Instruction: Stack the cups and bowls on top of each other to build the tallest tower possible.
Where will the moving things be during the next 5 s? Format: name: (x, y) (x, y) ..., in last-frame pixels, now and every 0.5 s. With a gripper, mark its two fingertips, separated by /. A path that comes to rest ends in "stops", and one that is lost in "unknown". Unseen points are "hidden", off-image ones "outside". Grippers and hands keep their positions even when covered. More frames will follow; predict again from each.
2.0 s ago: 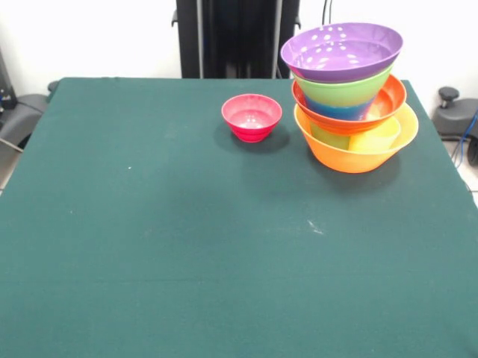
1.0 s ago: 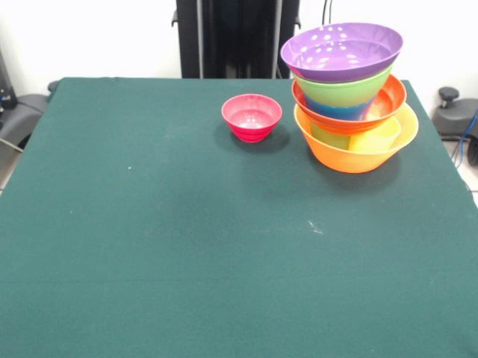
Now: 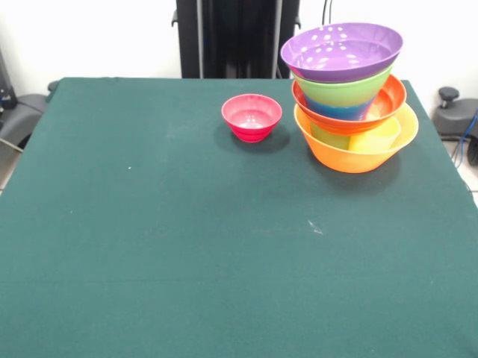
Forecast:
small orange bowl: hidden hidden hidden hidden (371, 0) (372, 6) (367, 16) (359, 18) (356, 18) (353, 24) (345, 29)
gripper: outside outside outside outside outside (420, 1)/(420, 1) (410, 20)/(410, 20) (397, 24)/(397, 24) (395, 22)/(395, 22) (393, 31)/(393, 31) (376, 34)/(376, 34)

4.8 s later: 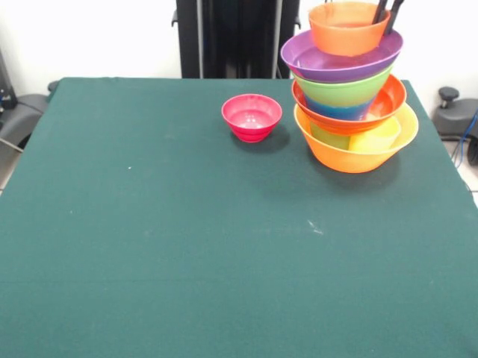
small orange bowl: (349, 28) (339, 30) (336, 31) (336, 31) (336, 31) (338, 31) (340, 32) (341, 33) (342, 37) (343, 44) (347, 46)
gripper: (383, 34)/(383, 34) (369, 35)/(369, 35) (367, 35)/(367, 35) (366, 35)/(366, 35) (366, 34)/(366, 34) (369, 35)/(369, 35) (371, 35)/(371, 35) (372, 37)/(372, 37) (374, 42)/(374, 42) (379, 49)/(376, 48) (392, 52)/(367, 48)

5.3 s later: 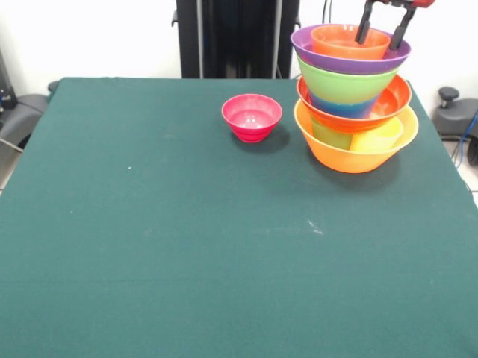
gripper: (392, 49)/(367, 44) (393, 47)/(368, 42) (403, 30)/(377, 26) (416, 10)/(388, 6) outside outside outside outside (296, 11)/(263, 5) (274, 50)/(242, 44) (259, 79)/(228, 73)

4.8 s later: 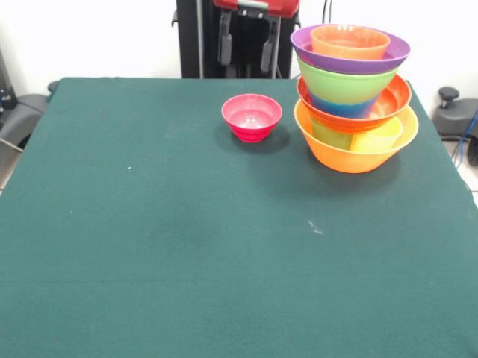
small pink bowl: (252, 117) (252, 117) (252, 117) (252, 117) (252, 117) (252, 117) (252, 117) (253, 117) (257, 116) (262, 116) (265, 117)
gripper: (264, 68)/(232, 62) (259, 89)/(228, 84) (256, 102)/(228, 98) (259, 108)/(233, 106) (262, 113)/(237, 112) (261, 115)/(236, 114) (259, 117)/(235, 117) (261, 126)/(238, 128) (250, 129)/(227, 130) (239, 128)/(216, 129) (235, 128)/(212, 129)

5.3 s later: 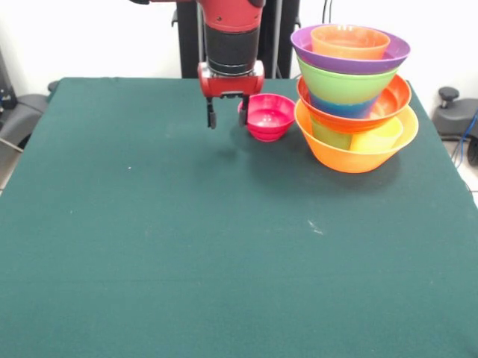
small pink bowl: (267, 117) (269, 116) (269, 116) (269, 116) (269, 116) (269, 116) (269, 116) (270, 116) (274, 115) (277, 114) (273, 114)
gripper: (241, 126)/(218, 127) (248, 117)/(225, 119) (247, 115)/(223, 117) (250, 116)/(227, 117) (270, 118)/(247, 121) (277, 120)/(254, 123) (268, 120)/(246, 123) (263, 119)/(242, 122) (261, 123)/(249, 125) (258, 124)/(255, 125) (254, 115)/(253, 115)

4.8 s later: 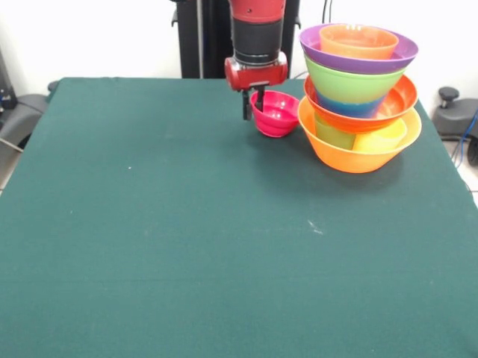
small pink bowl: (277, 113) (266, 114) (249, 114) (231, 99) (226, 60) (248, 37) (284, 21) (303, 6) (304, 1) (310, 0) (329, 0)
gripper: (258, 119)/(255, 119) (245, 114)/(245, 114) (228, 115)/(228, 115) (207, 99)/(207, 99) (199, 59)/(199, 59) (219, 36)/(219, 36) (255, 21)/(255, 21) (277, 4)/(277, 4) outside outside outside

